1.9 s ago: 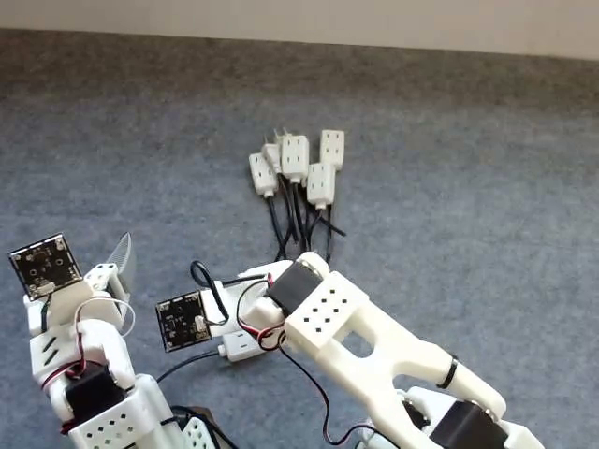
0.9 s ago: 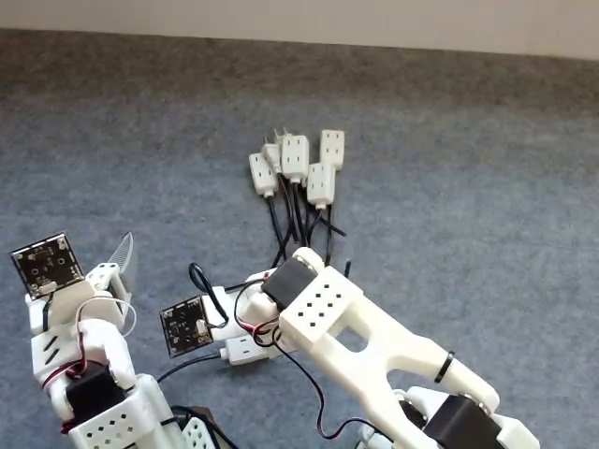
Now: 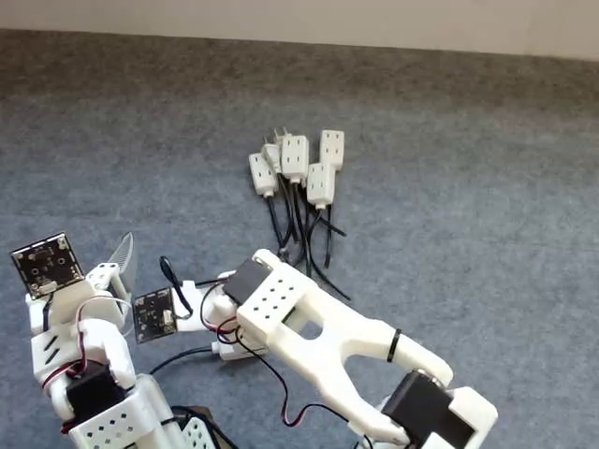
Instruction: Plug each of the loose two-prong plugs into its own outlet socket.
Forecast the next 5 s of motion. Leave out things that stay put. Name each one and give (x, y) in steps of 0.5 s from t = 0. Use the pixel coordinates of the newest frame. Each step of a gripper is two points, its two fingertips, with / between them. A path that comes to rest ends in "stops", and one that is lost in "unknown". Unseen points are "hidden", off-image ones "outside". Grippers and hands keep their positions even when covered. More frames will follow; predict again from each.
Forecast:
white outlet socket with plug inserted: (239, 346) (239, 337) (237, 317) (236, 309) stops
left gripper: (51, 257)/(130, 232) (51, 257)/(130, 232) (55, 253)/(135, 229) (52, 236)/(138, 218) (63, 222)/(154, 213) (70, 209)/(169, 205) (19, 184)/(138, 172) (0, 234)/(101, 208) outside outside outside
right gripper: (241, 340)/(238, 321) (236, 329)/(240, 308) (212, 265)/(231, 232) (271, 201)/(322, 165) (356, 202)/(427, 176) (416, 227)/(495, 215) (458, 190)/(555, 191) (507, 214)/(597, 241) (550, 258)/(597, 309) outside outside

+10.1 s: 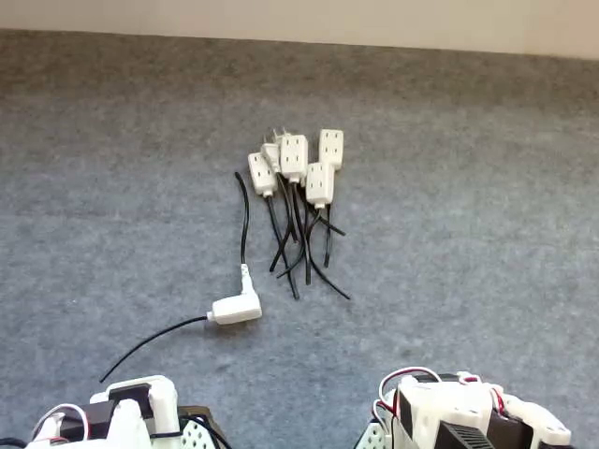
left gripper: outside outside outside outside outside outside outside outside (10, 175)/(127, 149) (26, 186)/(133, 169) (69, 223)/(164, 222)

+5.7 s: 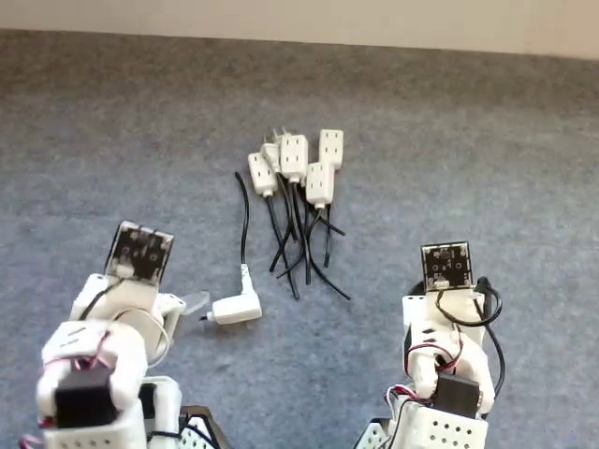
white outlet socket with plug inserted: (236, 309) (236, 309) (236, 309) (236, 306) (241, 299) (243, 297) (223, 277) (179, 234) hidden hidden (104, 156)
white two-prong plug with black cord: (246, 279) (246, 279) (246, 279) (246, 276) (247, 269) (248, 268) (224, 242) (173, 187) hidden hidden (82, 144)
left gripper: (129, 275)/(208, 296) (208, 277)/(250, 333) (211, 287)/(235, 339) (216, 292)/(229, 335) (224, 288)/(235, 317) (230, 284)/(244, 315) (212, 262)/(231, 297) (163, 219)/(188, 247) (104, 174)/(131, 194) (72, 147)/(98, 163) (107, 149)/(135, 167)

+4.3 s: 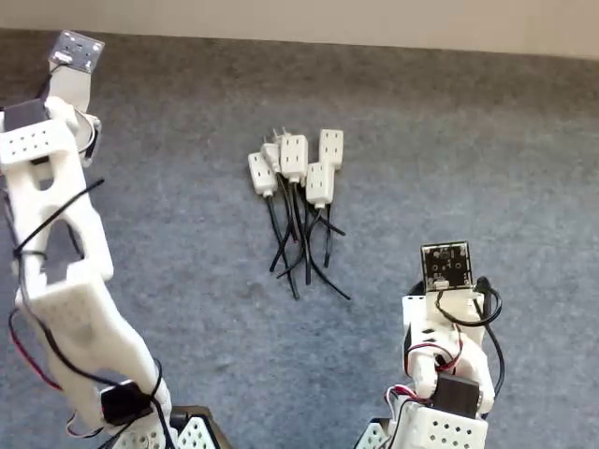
white outlet socket with black cord: (294, 158) (294, 158) (294, 158) (294, 158) (297, 156) (305, 152) (300, 151) (301, 148) stops
left gripper: (66, 146)/(92, 161) (82, 150)/(109, 166) (145, 147)/(174, 168) (208, 144)/(240, 169) (262, 144)/(296, 174) (278, 148)/(314, 181) (277, 147)/(303, 173) (270, 146)/(298, 165) (266, 145)/(300, 162) (276, 146)/(305, 162) (284, 145)/(309, 162)

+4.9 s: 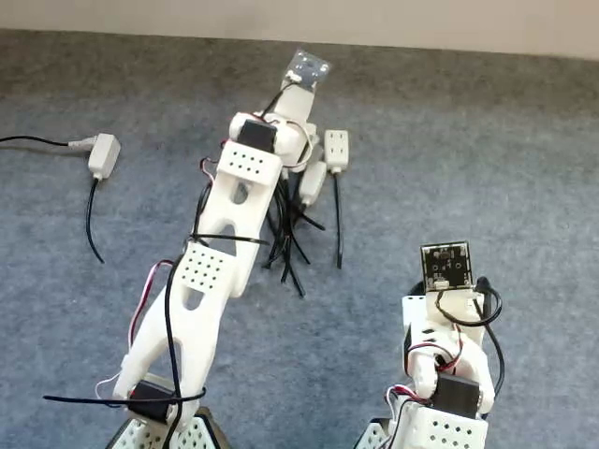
white outlet socket with black cord: (306, 148) (302, 145) (287, 85) (280, 218) hidden hidden hidden hidden (246, 329) stops
left gripper: (284, 146)/(309, 163) (288, 144)/(309, 158) (271, 90)/(295, 105) (272, 206)/(290, 235) (254, 300)/(265, 333) (240, 317)/(250, 350) (239, 313)/(251, 349) (200, 279)/(229, 304) (161, 244)/(206, 259) (178, 170)/(236, 181) (215, 164)/(256, 172)

